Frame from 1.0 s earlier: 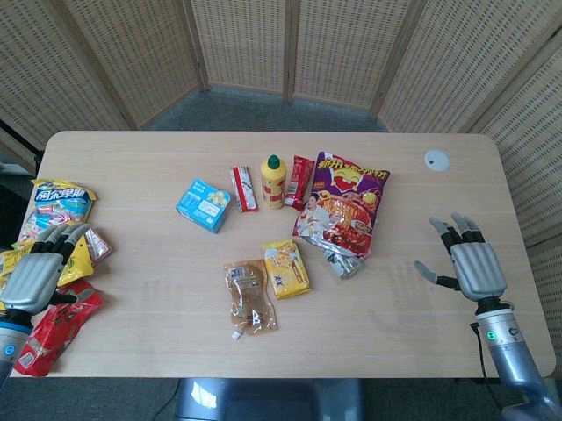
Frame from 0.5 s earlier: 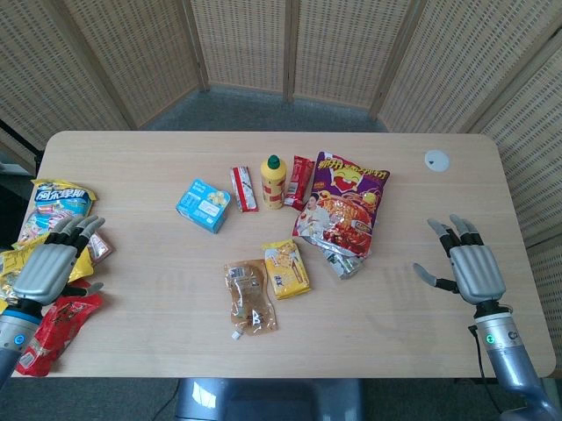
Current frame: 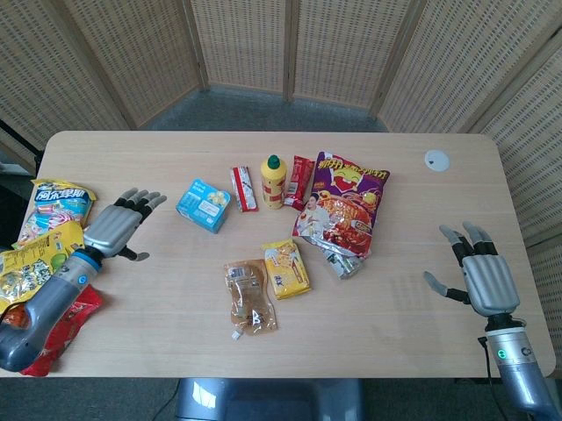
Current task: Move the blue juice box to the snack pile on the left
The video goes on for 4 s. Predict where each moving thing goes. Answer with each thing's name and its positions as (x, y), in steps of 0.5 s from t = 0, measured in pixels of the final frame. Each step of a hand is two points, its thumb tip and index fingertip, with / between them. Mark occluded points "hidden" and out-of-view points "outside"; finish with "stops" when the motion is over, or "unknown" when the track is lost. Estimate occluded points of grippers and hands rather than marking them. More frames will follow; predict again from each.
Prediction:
blue juice box: (204, 206) (204, 206) (203, 211) (195, 219) (190, 222) (180, 231) (176, 211) (162, 168) (148, 154)
left robot hand: (148, 255)/(165, 197) (201, 239)/(207, 192) (216, 241)/(220, 198) (195, 254)/(214, 209) (184, 246)/(208, 210) (180, 247)/(197, 220) (178, 225)/(192, 195) (162, 183)/(174, 144) (146, 173)/(158, 127)
right robot hand: (426, 274)/(441, 227) (447, 274)/(467, 229) (457, 274)/(479, 229) (455, 274)/(477, 228) (464, 275)/(487, 229) (470, 276)/(492, 230) (469, 277)/(490, 232) (459, 282)/(476, 236) (449, 283)/(465, 238)

